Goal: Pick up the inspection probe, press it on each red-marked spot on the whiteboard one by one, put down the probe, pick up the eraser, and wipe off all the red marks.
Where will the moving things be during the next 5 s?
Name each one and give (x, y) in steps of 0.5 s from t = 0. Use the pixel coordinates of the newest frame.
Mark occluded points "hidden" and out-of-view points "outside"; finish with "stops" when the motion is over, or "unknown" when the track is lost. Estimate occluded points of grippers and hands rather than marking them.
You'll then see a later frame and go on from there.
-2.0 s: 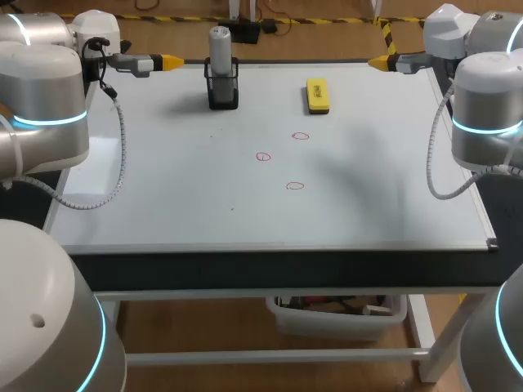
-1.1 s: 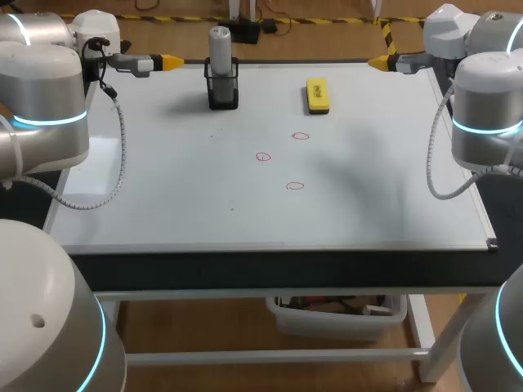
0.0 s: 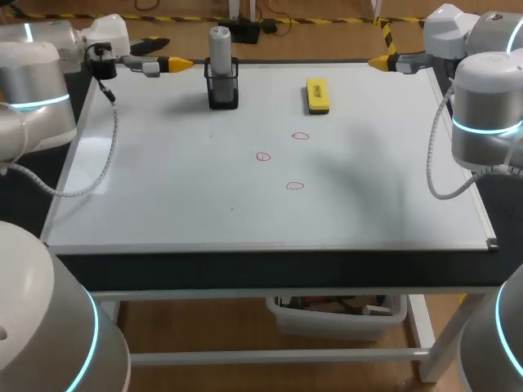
grey cylindrical inspection probe: (221, 65) (221, 65) (221, 65) (221, 65) (221, 65) (222, 64) (222, 62) (220, 53) (214, 38) (198, 20) (162, 28)
robot's left gripper: (179, 50) (205, 48) (222, 50) (237, 48) (236, 47) (235, 48) (232, 47) (230, 34) (223, 14) outside outside

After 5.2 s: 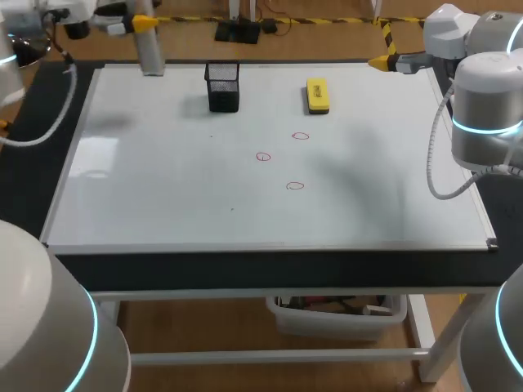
grey cylindrical inspection probe: (146, 33) (121, 54) (113, 64) (113, 65) stops
robot's left gripper: (152, 11) (124, 36) (119, 42) stops
robot's right gripper: (396, 44) (396, 44) (396, 44) (391, 52) (361, 53) (345, 62) (343, 61) (321, 72) (321, 82) (321, 89) (321, 94)

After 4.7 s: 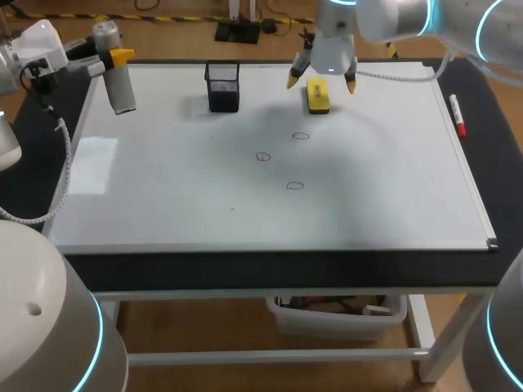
grey cylindrical inspection probe: (115, 68) (115, 68) (115, 68) (115, 68) (115, 68) (115, 68) (115, 68) (115, 68) (115, 68) (123, 77) (149, 96)
yellow whiteboard eraser: (318, 96) (319, 96) (320, 96) (320, 96) (339, 92) (361, 96) (380, 104) (390, 107) (395, 109) stops
robot's left gripper: (120, 44) (120, 44) (120, 44) (120, 44) (120, 44) (120, 44) (120, 44) (120, 44) (120, 44) (128, 50) (152, 76)
robot's right gripper: (321, 90) (321, 96) (320, 96) (321, 97) (333, 91) (362, 97) (387, 108) (397, 110) stops

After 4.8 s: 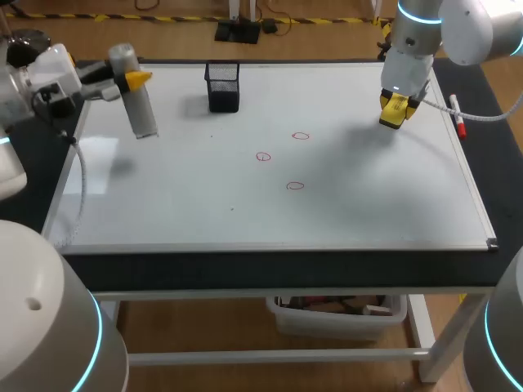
grey cylindrical inspection probe: (134, 91) (170, 103) (206, 113) (240, 118) (256, 119) (263, 118) (262, 120) (261, 120) (257, 114) (230, 93) (175, 78)
robot's left gripper: (139, 66) (179, 87) (217, 88) (251, 97) (267, 99) (275, 99) (274, 102) (272, 102) (271, 101) (243, 71) (173, 52)

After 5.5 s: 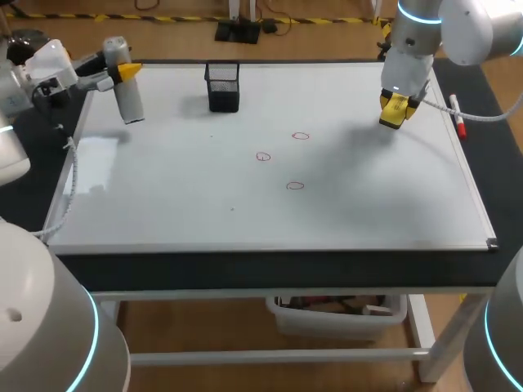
grey cylindrical inspection probe: (124, 80) (118, 80) (111, 80) stops
yellow whiteboard eraser: (395, 109) (363, 113) (330, 116) (282, 127) (262, 137) (249, 148) (260, 150) (273, 147) (288, 137) (318, 131) (370, 130)
robot's left gripper: (128, 57) (114, 57) stops
robot's right gripper: (398, 110) (397, 110) (337, 116) (279, 128) (251, 142) (251, 150) (260, 152) (275, 153) (282, 142) (318, 131) (375, 131)

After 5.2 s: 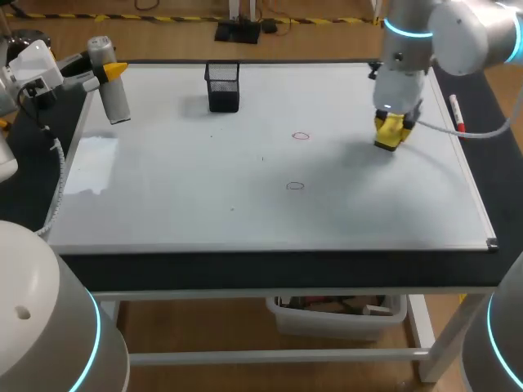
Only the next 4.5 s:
grey cylindrical inspection probe: (110, 80) (110, 80) (110, 81) (163, 87) (216, 94) (269, 100) (299, 99) (303, 97) (304, 100) (305, 101)
yellow whiteboard eraser: (391, 130) (411, 135) stops
robot's left gripper: (114, 57) (114, 57) (115, 57) (161, 75) (225, 78) (281, 81) (312, 81) (316, 78) (318, 82) (317, 83)
robot's right gripper: (392, 133) (412, 138) stops

